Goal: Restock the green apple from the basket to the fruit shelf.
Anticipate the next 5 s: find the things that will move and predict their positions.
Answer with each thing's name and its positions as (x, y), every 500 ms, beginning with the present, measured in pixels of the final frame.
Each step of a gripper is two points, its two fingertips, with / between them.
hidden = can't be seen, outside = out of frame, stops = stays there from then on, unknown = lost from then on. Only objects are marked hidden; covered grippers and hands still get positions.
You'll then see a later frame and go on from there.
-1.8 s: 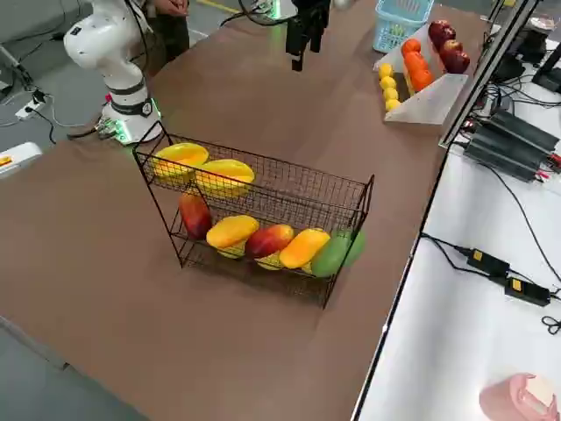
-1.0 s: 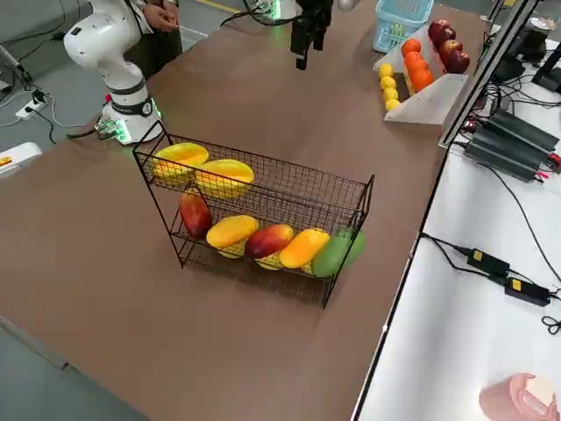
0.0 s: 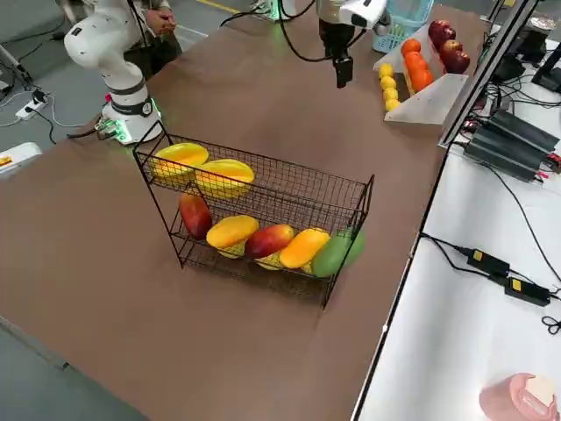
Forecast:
robot's left gripper: outside (407, 5)/outside (400, 15)/(401, 8) (396, 21)/(398, 14) (395, 26)/(397, 19) (394, 28)/(396, 21) (394, 29)/(397, 21) (397, 28)/(401, 21) (397, 29)/(400, 22) (397, 30)/(400, 24) (401, 23)/(404, 16)
robot's right gripper: (340, 86)/(330, 59) (363, 84)/(341, 62) (375, 71)/(349, 54) (373, 47)/(346, 34) (370, 34)/(341, 21) (375, 23)/(347, 14) (372, 15)/(343, 10) (373, 10)/(344, 4) (374, 13)/(345, 6) (379, 17)/(351, 9) (379, 18)/(351, 10)

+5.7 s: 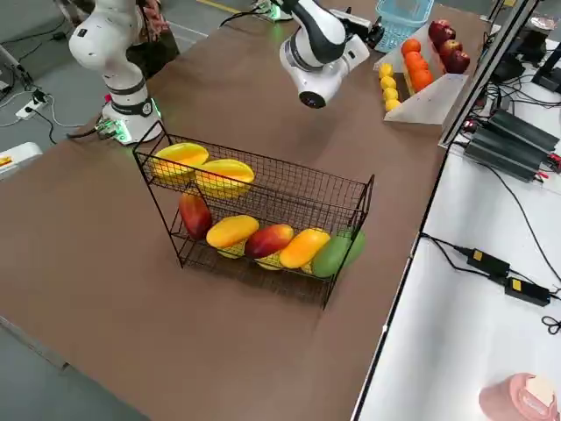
green apple: hidden hidden hidden hidden hidden (353, 13) (345, 18) (342, 17) (341, 17) (347, 20) (352, 25)
robot's left gripper: outside outside outside outside (358, 1)/(351, 6) outside/(348, 5) (351, 7)/(343, 11) (348, 9)/(341, 13) outside/(353, 4) outside outside
robot's right gripper: (379, 19)/(351, 10) (379, 19)/(351, 11) (376, 26)/(349, 17) (370, 30)/(344, 21) (365, 28)/(340, 18) (360, 31)/(335, 20) (356, 29)/(332, 18) (354, 26)/(332, 16) (351, 20)/(328, 11) (352, 29)/(329, 18) (363, 36)/(339, 22)

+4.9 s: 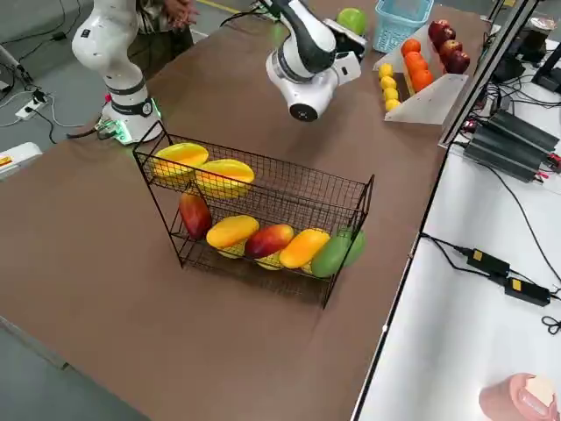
green apple: (352, 23) (356, 34) (360, 45) (355, 55) (346, 63) (328, 66) (305, 65) (297, 81) (288, 98) (283, 121) (282, 153)
robot's right gripper: (361, 33)/(337, 19) (368, 45)/(344, 29) (368, 56)/(345, 36) (360, 74)/(342, 50) (345, 81)/(334, 54) (320, 89)/(321, 61) (296, 80)/(299, 55) (271, 91)/(268, 65) (274, 104)/(263, 81) (290, 136)/(274, 115) (284, 170)/(267, 148)

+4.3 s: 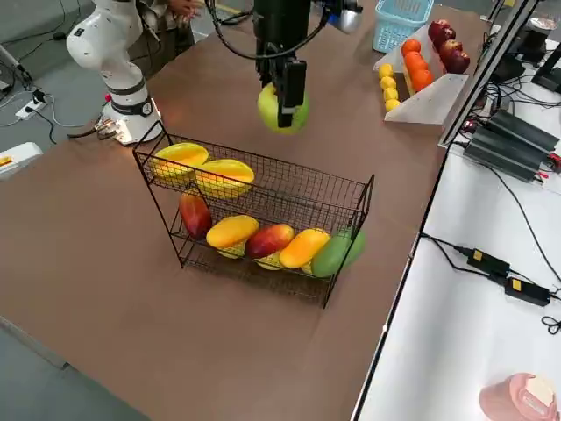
green apple: (283, 108) (282, 140) (285, 156) (291, 163) (293, 167) (294, 173) (297, 182) (299, 190) (303, 196) (309, 198) (312, 199)
robot's right gripper: (284, 125)/(269, 104) (288, 160)/(270, 138) (288, 174)/(270, 151) (294, 180)/(275, 158) (295, 182)/(276, 160) (296, 185)/(279, 162) (296, 183)/(279, 158) (287, 178)/(274, 151) (292, 148)/(280, 123) (339, 115)/(326, 97) (349, 113)/(354, 91)

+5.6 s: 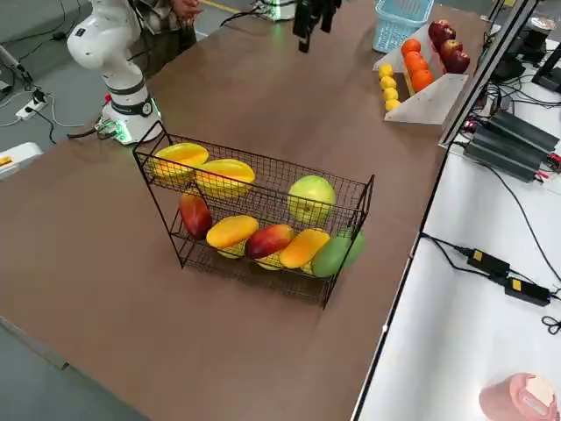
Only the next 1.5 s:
robot's right gripper: (305, 50)/(325, 31) (271, 56)/(294, 37) (269, 61)/(290, 43) (272, 66)/(293, 48)

